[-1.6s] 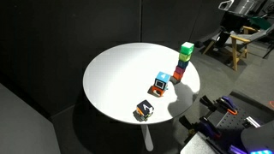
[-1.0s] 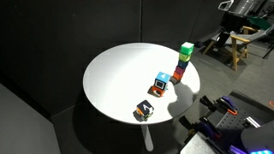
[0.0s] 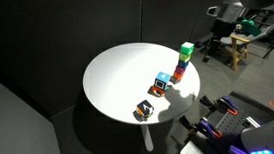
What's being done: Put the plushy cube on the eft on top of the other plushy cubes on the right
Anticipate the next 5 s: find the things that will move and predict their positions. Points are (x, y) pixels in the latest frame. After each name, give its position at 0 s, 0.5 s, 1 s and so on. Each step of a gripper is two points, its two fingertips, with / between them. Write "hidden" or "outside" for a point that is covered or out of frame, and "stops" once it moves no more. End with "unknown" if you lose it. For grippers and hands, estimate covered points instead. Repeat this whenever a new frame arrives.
gripper: (207, 55)/(205, 62) (199, 62)/(196, 71) (190, 67)/(184, 77) (184, 78)/(176, 88) (177, 83)/(168, 92) (171, 86)/(162, 95) (165, 89)/(156, 98) (164, 90)/(155, 99) (164, 90)/(155, 99) (163, 93)/(154, 103) (159, 95)/(150, 105)

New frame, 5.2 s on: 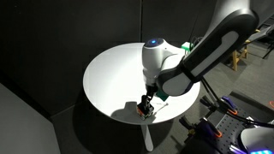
black plush cube with letter A: (145, 110) (145, 110) (145, 110) (145, 110) (145, 110) (145, 110) (146, 109) (148, 105) (149, 101) (148, 96) (147, 92)
gripper: (158, 96)/(148, 106) (155, 98)/(145, 108) (152, 99)/(142, 108) (150, 99)/(140, 109) (149, 100)/(140, 110) (150, 101)/(141, 110) (150, 102)/(143, 110) (151, 101)/(148, 105) (150, 97)/(149, 99) (148, 92)/(147, 94) (148, 87)/(146, 89)

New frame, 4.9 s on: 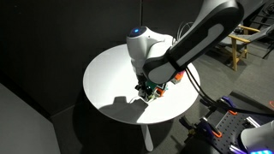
black plush cube with letter A: (147, 93) (147, 88) (151, 84) (157, 80) (162, 76) (164, 74) stops
gripper: (148, 89)/(146, 91) (149, 84)/(147, 86) (152, 79)/(151, 81) (159, 76)/(157, 78) (163, 73)/(162, 75) (165, 70)/(164, 72) (166, 67)/(165, 69) (165, 67)/(165, 69) (165, 69)/(164, 71) (165, 67)/(163, 74) (168, 65)/(164, 77)

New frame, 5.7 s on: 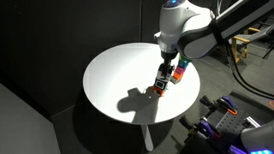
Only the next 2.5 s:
gripper: (169, 64)/(166, 75) (170, 66)/(164, 77) (170, 69)/(161, 77) (174, 70)/(161, 77) (178, 71)/(163, 78) (185, 69)/(171, 78)

